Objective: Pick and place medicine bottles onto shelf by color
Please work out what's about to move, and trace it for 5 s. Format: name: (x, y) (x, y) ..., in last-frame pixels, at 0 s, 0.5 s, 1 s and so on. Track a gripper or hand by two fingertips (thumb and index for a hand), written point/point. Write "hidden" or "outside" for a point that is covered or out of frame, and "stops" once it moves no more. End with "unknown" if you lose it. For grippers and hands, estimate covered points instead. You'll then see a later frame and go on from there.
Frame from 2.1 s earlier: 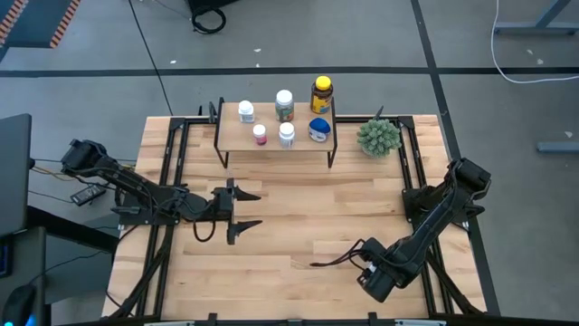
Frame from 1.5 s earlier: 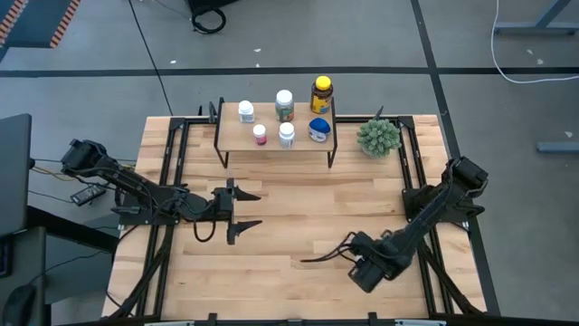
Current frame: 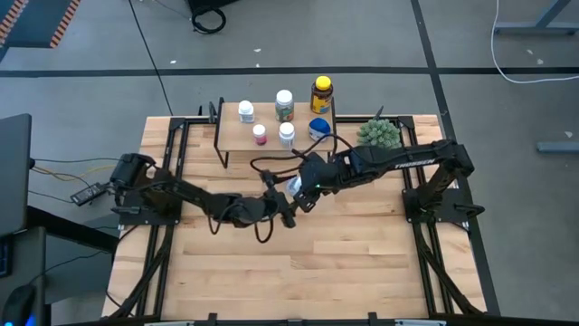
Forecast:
white medicine bottle with pale label: (295, 186) (294, 186) (289, 178) (263, 168) (239, 147) (234, 135) (233, 134) (233, 138) stops
robot's left gripper: (296, 175)/(305, 194) (296, 176)/(303, 188) (288, 174)/(293, 182) (264, 161)/(271, 168) (233, 143)/(242, 148) (233, 131)/(242, 135) (232, 133)/(241, 136) (232, 133)/(244, 138) (228, 128)/(239, 132) (233, 134)/(244, 138) (232, 133)/(242, 137)
robot's right gripper: (301, 191)/(308, 183) (301, 192)/(309, 183) (311, 201)/(321, 186) (320, 213)/(329, 195) (320, 213)/(330, 197) (318, 220)/(327, 205) stops

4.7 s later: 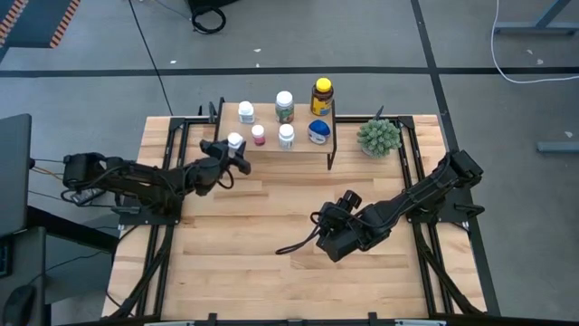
robot's left gripper: (235, 136)/(246, 141) (230, 129)/(239, 132) (232, 125)/(242, 129) (231, 124)/(242, 128) (231, 124)/(244, 129) (225, 125)/(239, 131) (230, 135)/(242, 143) (257, 179)/(260, 188) (236, 189)/(236, 189) (230, 186)/(230, 186) (224, 186)/(224, 186)
robot's right gripper: (319, 223)/(328, 208) (319, 224)/(328, 208) (320, 226)/(329, 210) (320, 225)/(329, 210) (320, 225)/(329, 210) (320, 228)/(329, 212) (320, 228)/(329, 212) (312, 224)/(320, 209) (328, 204)/(328, 203) (338, 189)/(338, 189) (347, 179)/(347, 179)

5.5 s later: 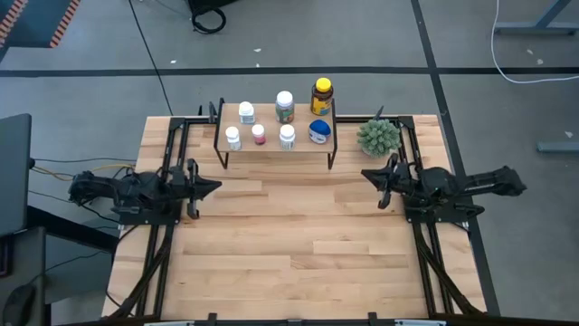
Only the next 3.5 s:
human hand: outside outside outside outside (2, 324)/(16, 306) (8, 295)/(28, 292) stops
robot's right gripper: (360, 172)/(360, 171) (359, 175)/(359, 175) (371, 159)/(371, 159) (400, 142)/(400, 142) stops

